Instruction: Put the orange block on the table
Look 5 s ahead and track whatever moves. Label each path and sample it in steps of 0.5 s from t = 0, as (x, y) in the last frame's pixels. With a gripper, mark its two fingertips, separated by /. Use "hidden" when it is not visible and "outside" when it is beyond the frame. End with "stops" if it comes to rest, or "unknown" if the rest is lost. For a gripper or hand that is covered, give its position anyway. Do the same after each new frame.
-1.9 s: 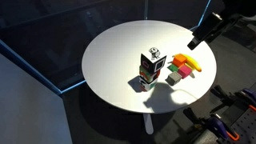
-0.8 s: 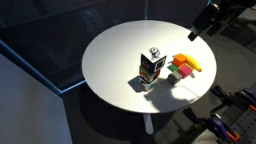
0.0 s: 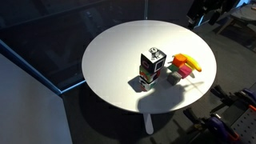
gripper: (210, 25)/(191, 30) (201, 27)/(184, 34) (195, 29)/(182, 37) (189, 33)/(178, 41) (187, 38)/(175, 44) (188, 41)/(176, 47) (189, 41)/(177, 47) (189, 42)/(177, 48) (189, 46)/(178, 52) (187, 49)/(176, 55) (185, 51)/(175, 57)

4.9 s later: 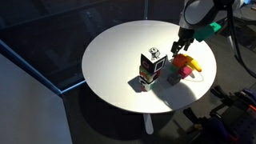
orange block: (180, 60) (180, 60) (179, 61) (179, 61) (179, 60) (175, 61) (171, 62) (170, 66) (169, 68) (167, 69) (166, 70)
gripper: (185, 51)/(175, 57) (184, 52)/(174, 59) (184, 54)/(175, 61) (182, 57)/(177, 61) (182, 57)/(177, 60) (179, 56)/(173, 59) (174, 58)/(168, 62) (172, 61)/(167, 65) (172, 65)/(166, 69) (170, 66)/(165, 69) (169, 66)/(163, 70)

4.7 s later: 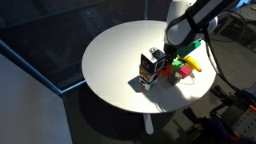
gripper: (169, 66)/(164, 69) (170, 64)/(162, 70) (171, 63)/(162, 69) (172, 59)/(162, 65) (174, 53)/(164, 59) (181, 50)/(170, 56) (188, 48)/(176, 55) (193, 45)/(180, 53) (194, 43)/(180, 52) (198, 41)/(182, 49) (206, 38)/(190, 47)

